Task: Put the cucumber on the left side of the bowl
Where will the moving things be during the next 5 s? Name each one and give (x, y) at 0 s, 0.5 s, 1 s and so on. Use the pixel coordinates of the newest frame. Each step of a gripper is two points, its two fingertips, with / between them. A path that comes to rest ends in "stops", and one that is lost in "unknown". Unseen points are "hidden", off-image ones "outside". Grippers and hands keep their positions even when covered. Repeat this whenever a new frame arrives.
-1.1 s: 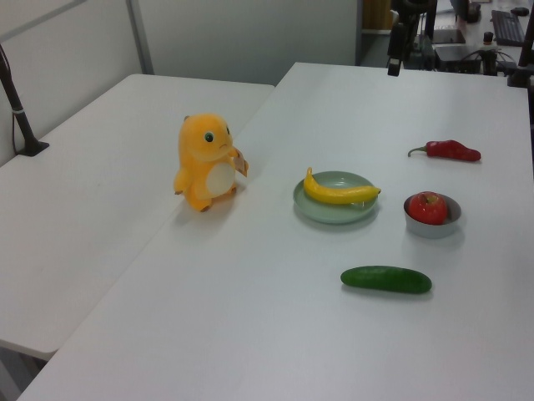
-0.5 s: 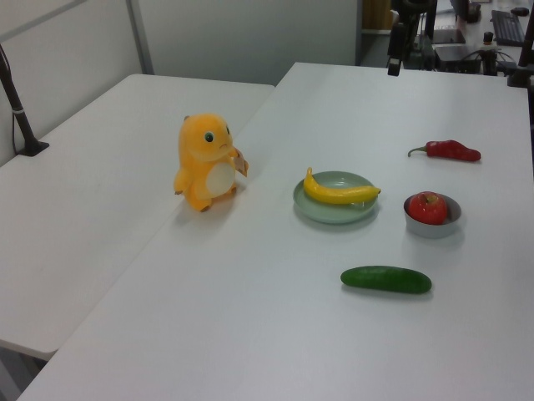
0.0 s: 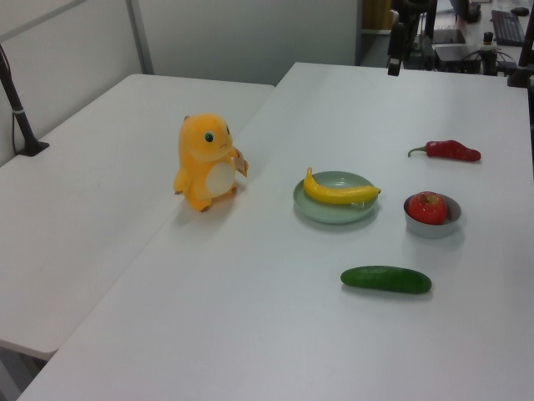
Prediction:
gripper: (403, 61)/(393, 75) (403, 61)/(393, 75) (403, 63)/(393, 77) (403, 65)/(393, 79) (404, 78)/(401, 93) (412, 102)/(415, 119) (419, 122)/(425, 140) (432, 162)/(443, 181) (408, 218)/(412, 243) (400, 243)/(400, 268) (400, 264)/(399, 282)

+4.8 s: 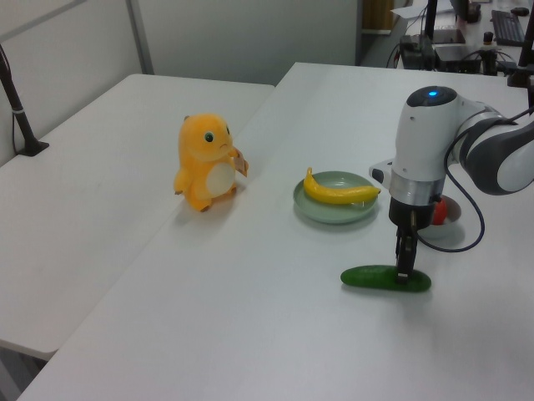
green cucumber: (386, 278) (382, 269) (389, 247) (406, 239) (411, 244) stops
gripper: (401, 258)/(400, 282) (396, 263)/(395, 277) (407, 234)/(405, 248) (421, 228)/(418, 242) (426, 230)/(423, 245) (426, 211)/(419, 236) (416, 163)/(406, 188) (409, 97)/(391, 116) (417, 55)/(399, 68) (411, 50)/(408, 58) (408, 52)/(399, 64)

